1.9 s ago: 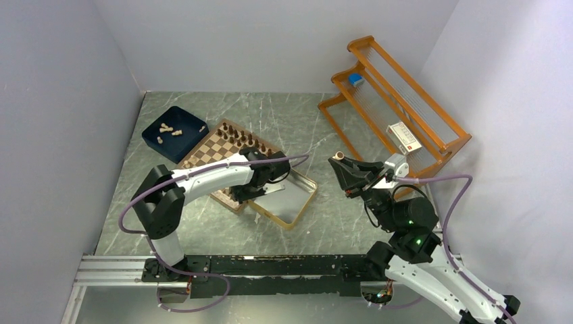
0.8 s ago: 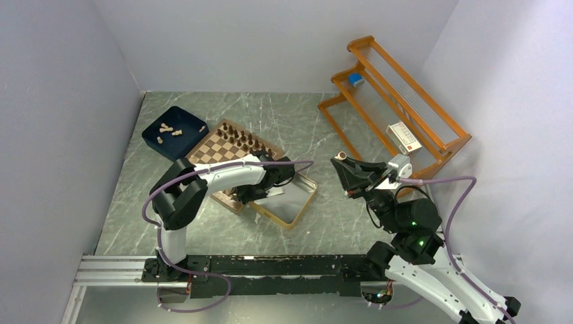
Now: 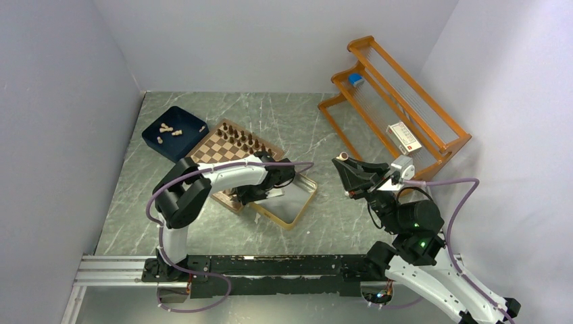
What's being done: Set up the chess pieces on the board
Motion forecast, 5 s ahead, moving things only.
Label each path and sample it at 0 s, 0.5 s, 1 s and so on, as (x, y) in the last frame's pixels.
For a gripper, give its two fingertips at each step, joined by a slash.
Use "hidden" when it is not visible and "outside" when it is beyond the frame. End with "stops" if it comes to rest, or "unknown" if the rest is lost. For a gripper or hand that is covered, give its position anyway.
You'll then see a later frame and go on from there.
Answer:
tall cream chess piece: (343, 157) (344, 157) (344, 157) (344, 157) (343, 157) (332, 157) (305, 155) (293, 145) (291, 137) stops
robot's left gripper: (231, 197)/(232, 199) (230, 194)/(231, 199) (230, 194)/(231, 198) (232, 193)/(232, 196) (234, 191)/(235, 196) (234, 164)/(238, 170) (238, 128)/(248, 133) (260, 132)/(264, 143) (284, 144)/(285, 154) (285, 138)/(286, 146) (286, 144)/(286, 145)
robot's right gripper: (336, 156)/(338, 154) (336, 156)/(339, 154) (336, 157)/(339, 155) (337, 157)/(340, 155) (335, 157)/(338, 155) (327, 158)/(330, 156) (293, 162)/(294, 160) (292, 139)/(292, 139) (289, 133)/(289, 133) stops

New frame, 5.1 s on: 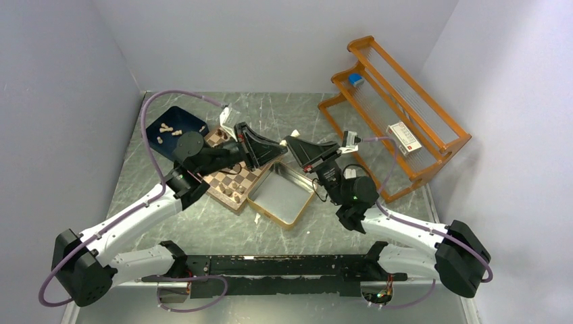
tall cream chess piece: (289, 139) (285, 135) (242, 134) hidden hidden hidden hidden hidden hidden hidden hidden
robot's left gripper: (285, 146)/(286, 147) (280, 142)/(281, 143) (237, 141)/(238, 141) (213, 163)/(214, 163) (206, 177)/(206, 178) (207, 185)/(208, 186) (209, 185)/(209, 186) (211, 182)/(211, 183) (209, 180)/(212, 185) (210, 179)/(213, 184) (213, 171)/(219, 179)
robot's right gripper: (286, 137)/(285, 137) (288, 146)/(288, 146) (305, 161)/(310, 157) (308, 168)/(322, 160) (305, 170)/(320, 161) (307, 168)/(322, 159) stops

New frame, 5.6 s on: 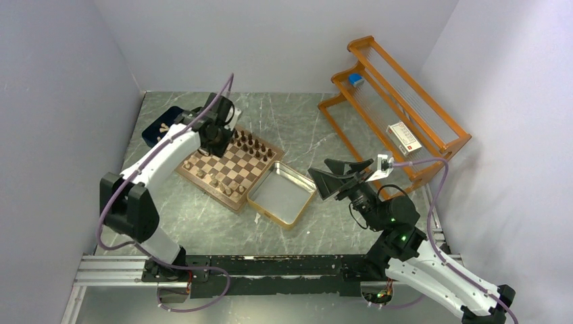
tall cream chess piece: (215, 183) (215, 182) (215, 182) (215, 182) (215, 182) (215, 182) (215, 182) (208, 195) (198, 212) (193, 228) (190, 242)
robot's left gripper: (212, 151)/(220, 155) (211, 172)/(219, 175) (212, 172)/(218, 175) (213, 173)/(216, 174) (213, 173)/(216, 174) (214, 174)/(216, 174) (214, 174)/(216, 175) (213, 184)/(216, 185) (211, 166)/(220, 169) (190, 164)/(204, 157) (150, 148)/(173, 134)
robot's right gripper: (310, 167)/(326, 159) (310, 168)/(325, 159) (310, 168)/(326, 159) (310, 168)/(325, 160) (309, 169)/(324, 160) (309, 169)/(324, 160) (307, 169)/(323, 160) (307, 169)/(322, 160) (302, 170)/(317, 162) (289, 175)/(305, 166) (242, 207)/(248, 199)

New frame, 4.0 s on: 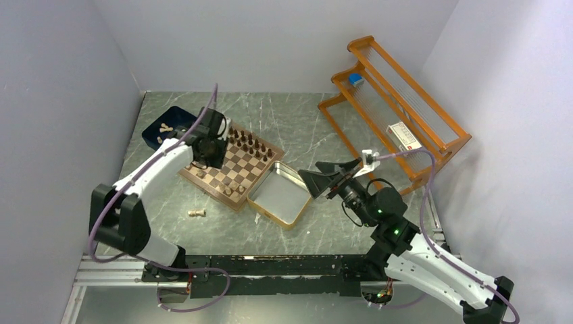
tall cream chess piece: (197, 213) (193, 229) (190, 243) (189, 250) hidden hidden (194, 249) (218, 219) (231, 189) hidden hidden
robot's left gripper: (210, 163)/(219, 166) (186, 168)/(202, 158) (145, 144)/(170, 129) (121, 131)/(155, 119) (117, 129)/(153, 119) (117, 129)/(152, 119) (124, 133)/(156, 124) (176, 153)/(195, 149) (215, 167)/(226, 166) (225, 176)/(231, 176) (229, 177)/(231, 177)
robot's right gripper: (300, 170)/(316, 162) (287, 176)/(302, 168) (237, 210)/(243, 202) (200, 241)/(204, 230) (189, 254)/(192, 245) (188, 257)/(190, 248) (193, 252)/(194, 248) (222, 225)/(223, 222) (232, 191)/(234, 188) stops

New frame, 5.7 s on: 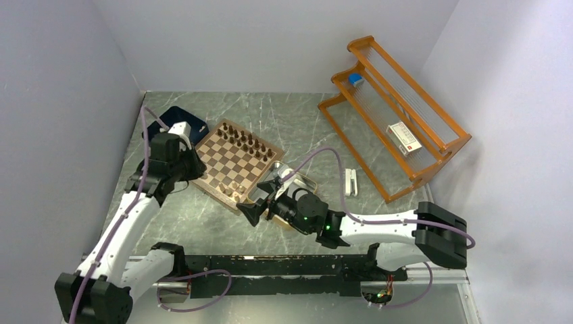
robot's left gripper: (202, 166)/(204, 166) (210, 170)/(212, 169) (210, 172)/(212, 171) (210, 175)/(212, 174) (210, 173)/(212, 173) (210, 174)/(213, 173) (207, 176)/(215, 174) (205, 155)/(216, 152) (181, 144)/(192, 140) (164, 128)/(172, 124) (169, 118)/(177, 116)
robot's right gripper: (237, 203)/(256, 184) (243, 202)/(263, 183) (244, 201)/(264, 181) (244, 201)/(264, 182) (244, 201)/(264, 182) (244, 201)/(264, 182) (245, 202)/(265, 183) (242, 209)/(259, 190) (238, 212)/(250, 194) (239, 211)/(253, 189) (236, 208)/(252, 186)

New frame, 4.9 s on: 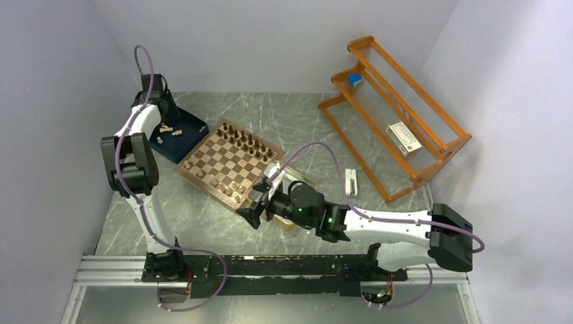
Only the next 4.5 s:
robot's left gripper: (168, 118)/(176, 115) (175, 126)/(184, 124) (166, 126)/(176, 120) (167, 140)/(175, 131) (168, 134)/(175, 125) (174, 137)/(180, 130) (176, 136)/(179, 133) (176, 137)/(179, 135) (179, 136)/(181, 134) (175, 131)/(178, 129)
robot's right gripper: (236, 209)/(252, 187) (235, 205)/(252, 183) (237, 204)/(253, 182) (239, 204)/(255, 182) (241, 201)/(258, 179) stops

